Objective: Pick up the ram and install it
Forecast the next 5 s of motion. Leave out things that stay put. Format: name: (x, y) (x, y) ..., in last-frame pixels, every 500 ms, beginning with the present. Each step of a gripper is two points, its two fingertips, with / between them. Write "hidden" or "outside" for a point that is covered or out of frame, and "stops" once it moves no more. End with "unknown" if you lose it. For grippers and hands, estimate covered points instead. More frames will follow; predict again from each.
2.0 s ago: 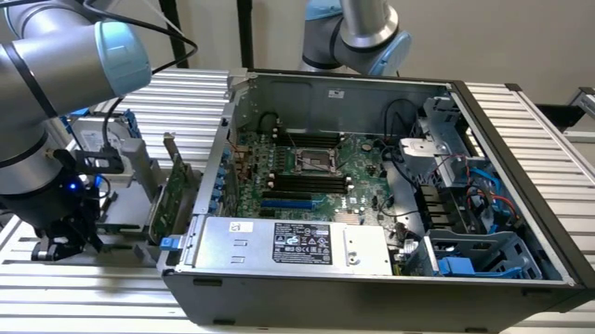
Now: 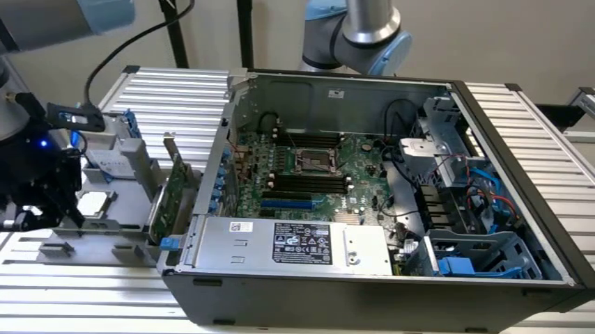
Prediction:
green RAM stick: (68, 224) (69, 214) (72, 203) (80, 194) (92, 183) (105, 172) (122, 167) (139, 161) (157, 156) (174, 150) (196, 150)
gripper: (75, 223)/(75, 223) (74, 213)/(74, 213) (77, 204)/(77, 204) (86, 193)/(86, 193) (97, 181)/(97, 181) (110, 169)/(110, 169) (124, 157)/(124, 157) (142, 150)/(142, 150) (164, 148)/(164, 148) (185, 147)/(185, 147) (207, 147)/(207, 147)

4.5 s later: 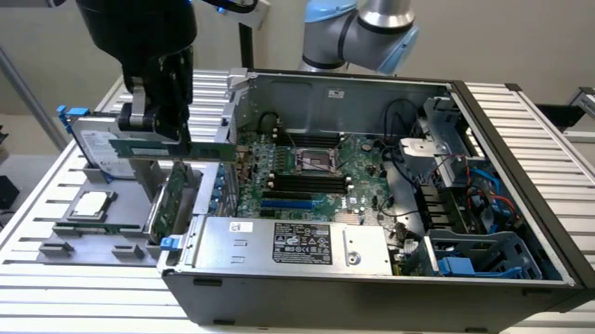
green RAM stick: (174, 150) (196, 150) (218, 150) (236, 150) (252, 149) (269, 149) (284, 148) (291, 144) (297, 142) (303, 140) (307, 140)
gripper: (185, 147)/(185, 147) (207, 147)/(207, 147) (228, 148)/(228, 148) (248, 149)/(248, 149) (268, 151)/(268, 151) (286, 151)/(286, 151) (292, 147)/(292, 147) (297, 144)/(297, 144) (302, 141)/(302, 141) (307, 138)/(307, 138) (312, 136)/(312, 136)

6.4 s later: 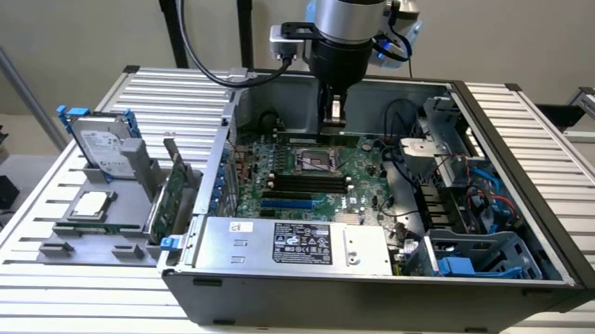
green RAM stick: (318, 140) (318, 140) (318, 140) (318, 140) (318, 140) (318, 142) (317, 145) (317, 148) (316, 153) (315, 158) (314, 161)
gripper: (322, 139)/(322, 139) (322, 139)/(322, 139) (322, 139)/(322, 139) (322, 139)/(322, 139) (322, 139)/(322, 139) (322, 139)/(322, 139) (322, 142)/(322, 142) (321, 146)/(321, 146) (319, 151)/(319, 151) (318, 155)/(318, 155) (317, 160)/(317, 160)

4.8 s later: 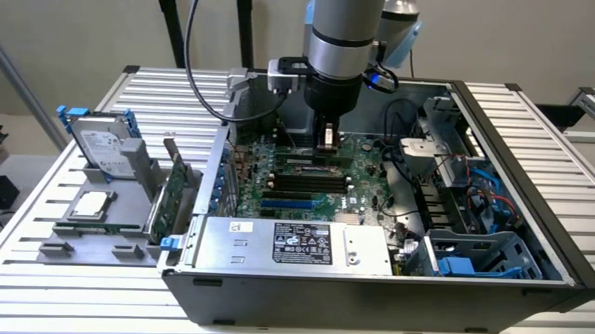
green RAM stick: (314, 161) (314, 161) (313, 163) (312, 167) (312, 170) (312, 173) (312, 174) (312, 176) stops
gripper: (318, 157)/(318, 157) (317, 160)/(317, 160) (317, 162)/(317, 162) (317, 166)/(317, 166) (316, 169)/(316, 169) (316, 173)/(316, 173) (316, 175)/(316, 175) stops

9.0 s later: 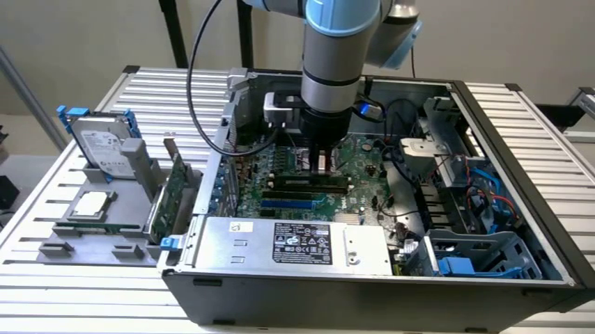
gripper: (314, 180)/(314, 180) (314, 181)/(314, 181) (314, 182)/(314, 182) (314, 160)/(316, 196) (315, 155)/(316, 190) (314, 174)/(314, 174) stops

